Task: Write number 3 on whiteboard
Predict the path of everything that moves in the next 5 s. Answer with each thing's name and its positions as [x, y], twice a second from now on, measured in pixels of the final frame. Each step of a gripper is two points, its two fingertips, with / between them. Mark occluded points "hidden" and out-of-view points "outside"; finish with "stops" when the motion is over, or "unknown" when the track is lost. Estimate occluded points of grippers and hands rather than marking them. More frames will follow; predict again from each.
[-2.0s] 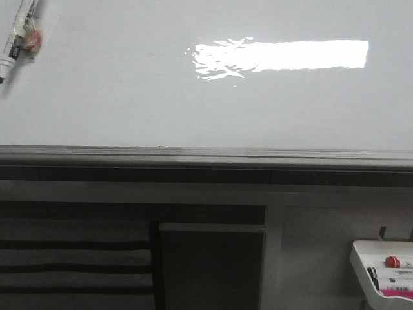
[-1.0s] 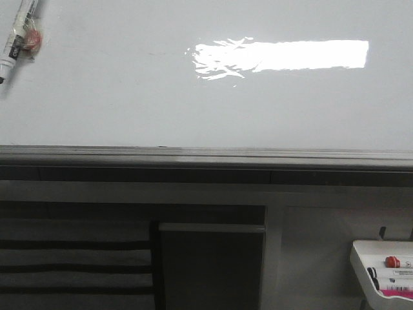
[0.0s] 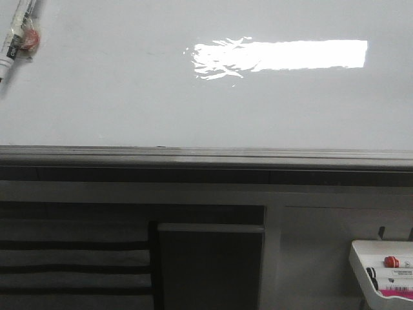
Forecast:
black marker with taped red magnet: [18, 35] [18, 35] [18, 35] [18, 35] [18, 35] [18, 35] [22, 36] [28, 38] [49, 38] [127, 33] [142, 19]
left gripper: outside outside outside outside outside [27, 54]/[6, 29] [29, 57]/[10, 35] [31, 62]/[15, 44] [43, 67]/[30, 51] [87, 75]/[86, 49] [95, 66]/[102, 42]

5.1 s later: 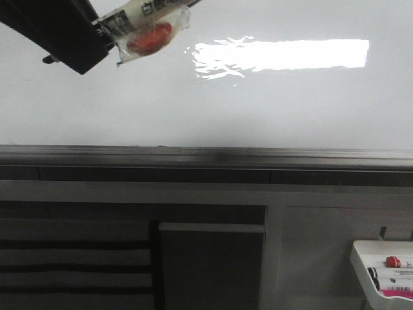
black marker with taped red magnet: [141, 16] [141, 16] [141, 17] [141, 17] [178, 7] [277, 0] [294, 1] [243, 6] [228, 29] [229, 46] [222, 41]
left gripper: [95, 63]/[103, 40] [95, 64]/[104, 40] [95, 64]/[104, 40] [94, 65]/[105, 33] [92, 54]/[103, 26] outside outside outside [1, 6]/[0, 0] stops
right gripper: [177, 0]/[191, 3] [171, 6]/[185, 5] [165, 12]/[178, 7] [163, 15]/[176, 8] outside outside outside outside [228, 25]/[245, 27] [226, 46]/[244, 48] [224, 39]/[241, 40]

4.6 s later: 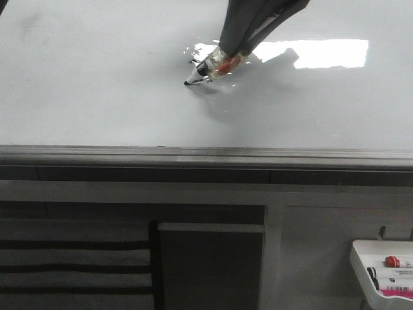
black marker with taped red magnet: [230, 50] [220, 39] [210, 28] [199, 17] [182, 10] [177, 9] [178, 10] [176, 11] [172, 10] [165, 8] [70, 7]
left gripper: [1, 6]/[0, 0] [1, 6]/[0, 0] [1, 6]/[0, 0] [2, 8]/[0, 0] [5, 18]/[0, 0] [56, 50]/[49, 13] [129, 76]/[120, 29] [156, 79]/[142, 35] [161, 77]/[152, 44] [156, 73]/[148, 42] [69, 55]/[60, 28]
right gripper: [226, 50]/[244, 52] [224, 37]/[240, 37] [222, 23]/[236, 22] [218, 12]/[229, 9] [203, 8]/[213, 5] [199, 6]/[209, 3] [201, 8]/[211, 5] [201, 9]/[211, 6] [199, 9]/[209, 6] outside outside

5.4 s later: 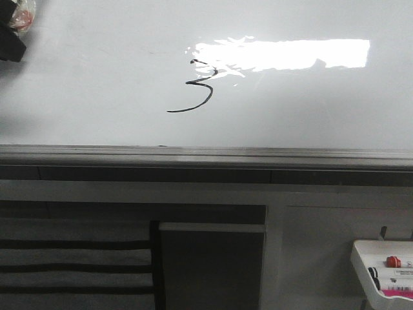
black marker with taped red magnet: [14, 13] [13, 27] stops

